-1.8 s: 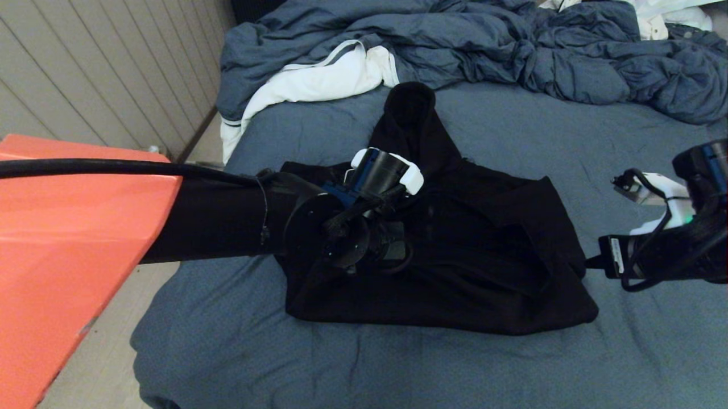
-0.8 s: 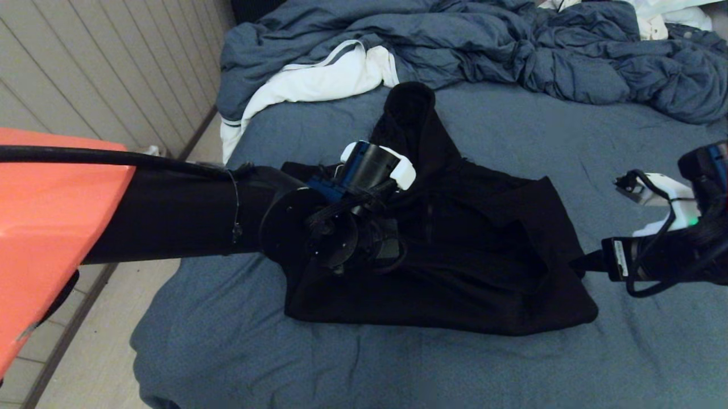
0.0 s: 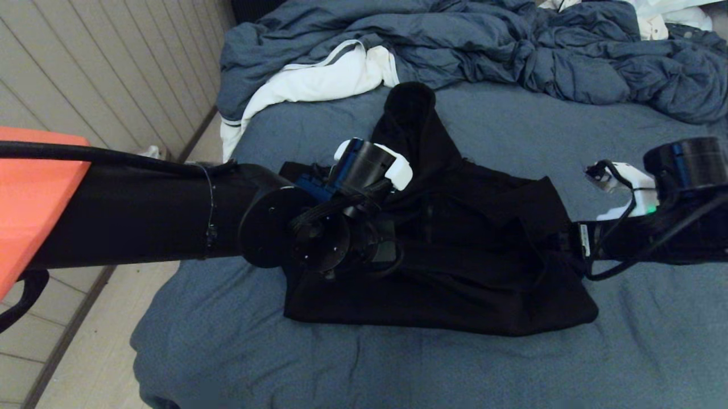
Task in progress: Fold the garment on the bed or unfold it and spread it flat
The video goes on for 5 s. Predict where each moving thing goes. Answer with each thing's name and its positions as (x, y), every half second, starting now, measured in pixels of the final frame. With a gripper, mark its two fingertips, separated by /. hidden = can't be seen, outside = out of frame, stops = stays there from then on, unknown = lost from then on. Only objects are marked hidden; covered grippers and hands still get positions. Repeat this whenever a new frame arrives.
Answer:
black hoodie: (430, 236) (430, 236) (430, 236) (430, 236) (430, 236) (430, 237) (431, 238) (433, 230) (432, 214) (427, 210) (425, 210)
robot's left gripper: (370, 239)/(374, 239) (372, 240)/(375, 240) (372, 241)/(375, 240) (371, 242)/(375, 242) (372, 241)/(375, 241) (372, 241)/(375, 241) (367, 257)/(371, 257) (343, 238)/(347, 237) (314, 159)/(318, 158) (321, 153)/(325, 153) (320, 160)/(323, 159)
robot's right gripper: (536, 243)/(583, 241) (514, 247)/(560, 245) (516, 243)/(553, 241) (511, 245)/(555, 242) (512, 245)/(554, 242) (532, 242)/(535, 242) (551, 241)/(554, 240) (586, 231)/(589, 231) (583, 177)/(586, 177) (558, 163)/(561, 163) (539, 170)/(542, 170)

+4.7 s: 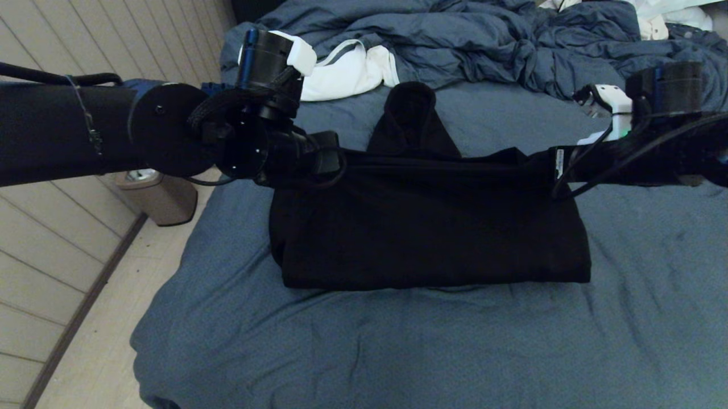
robot's left gripper: (321, 157)/(324, 156) (321, 165)/(324, 164) (318, 174)/(321, 173) (321, 174)/(324, 174) (311, 173)/(336, 168) (290, 152)/(331, 143) (286, 136)/(316, 130) (340, 168)/(341, 168) (358, 195)/(360, 195) stops
robot's right gripper: (549, 165)/(552, 165) (533, 175)/(536, 175) (525, 182)/(527, 182) (522, 183)/(524, 183) (509, 183)/(534, 182) (507, 168)/(546, 166) (518, 160)/(565, 158) (514, 181)/(563, 179) (509, 188)/(558, 186) (518, 187)/(561, 185) (535, 188)/(538, 188)

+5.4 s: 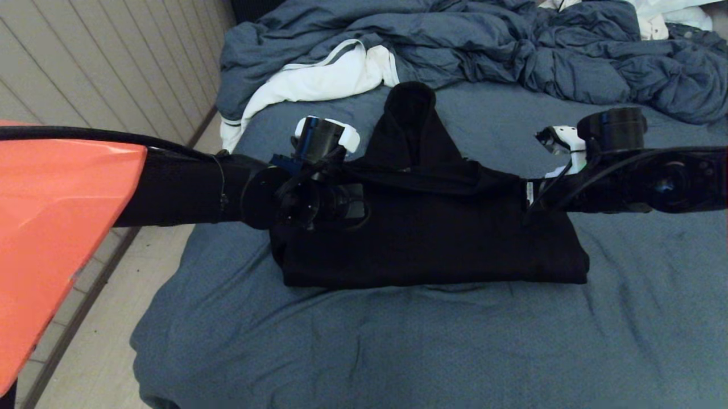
robot's left gripper: (348, 200)/(350, 200) (330, 184)/(331, 184) (310, 176)/(311, 176) (291, 150)/(292, 150) (251, 186)/(252, 186) (243, 223)/(244, 222) (254, 221)/(255, 221) (243, 239)/(269, 223) (244, 245)/(278, 222) (249, 249)/(286, 223) (252, 259)/(291, 233)
robot's right gripper: (523, 195)/(525, 195) (509, 176)/(511, 176) (509, 168)/(510, 168) (545, 151)/(547, 151) (594, 186)/(596, 186) (623, 236)/(624, 237) (623, 252)/(624, 253) (613, 249)/(636, 265) (592, 259)/(622, 279) (570, 262)/(601, 282) (570, 258)/(603, 279)

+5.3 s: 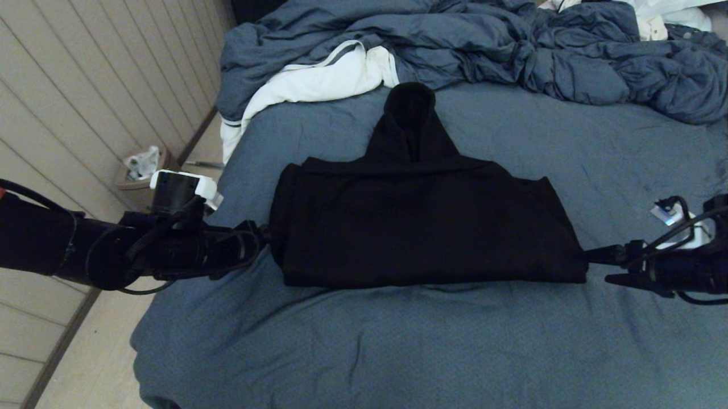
robot's left gripper: (253, 260)/(292, 234) (255, 256)/(292, 229) (253, 249)/(291, 220) (271, 255)/(311, 227) (288, 268)/(328, 244) (289, 271)/(329, 247) (287, 270)/(328, 247) (287, 270)/(327, 247) (298, 267)/(321, 254) (312, 260)/(313, 259) (304, 265)/(305, 264)
robot's right gripper: (579, 257)/(613, 278) (600, 258)/(635, 280) (604, 259)/(638, 281) (603, 260)/(637, 282) (599, 264)/(633, 286) (588, 267)/(621, 289) (571, 257)/(602, 275) (550, 253)/(579, 270) (552, 258)/(567, 267) (558, 260)/(561, 261) (562, 263)/(565, 265)

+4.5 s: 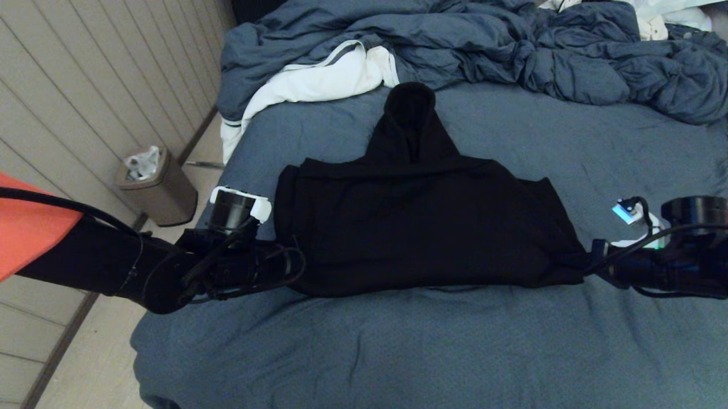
black hoodie: (423, 212) (420, 222) (419, 255) (420, 280) (421, 289) (423, 299) stops
robot's left gripper: (312, 260)/(313, 259) (303, 267)/(304, 266) (286, 315)/(287, 314) (270, 371)/(272, 370) (256, 378)/(285, 370) (242, 359)/(286, 344) (246, 256)/(290, 226) (264, 249)/(308, 219) (278, 237)/(286, 232) (273, 220)/(274, 219) (268, 178)/(269, 178)
robot's right gripper: (559, 259)/(561, 260) (563, 265)/(565, 266) (586, 293)/(589, 294) (606, 341)/(609, 342) (609, 350)/(612, 350) (615, 357)/(618, 358) (611, 357)/(615, 357) (611, 350)/(615, 351) (600, 345)/(625, 351) (625, 285)/(662, 295) (592, 180)/(625, 189)

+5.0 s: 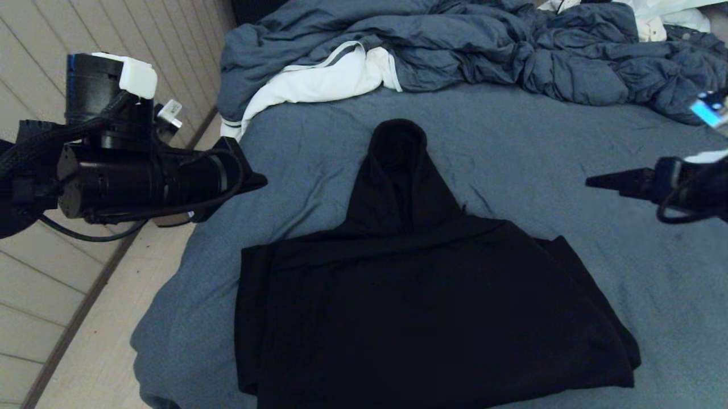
robot's left gripper: (268, 178)/(269, 178) (266, 196)/(267, 196) (262, 203)/(263, 203) (257, 207)/(258, 207) (255, 203)/(256, 203) (256, 205)/(256, 204) (256, 207)/(257, 206) (258, 212)/(259, 211) (264, 221)/(265, 220) (267, 226)/(268, 225) (268, 227)/(268, 226)
robot's right gripper: (592, 180)/(625, 189) (505, 146)/(507, 147) (452, 138)/(453, 138) (433, 146)/(435, 146) (433, 148)/(435, 148) (435, 148)/(436, 148) (422, 148)/(448, 145) (410, 158)/(447, 154) (424, 155)/(452, 152) (419, 154)/(454, 150) (418, 150)/(459, 145)

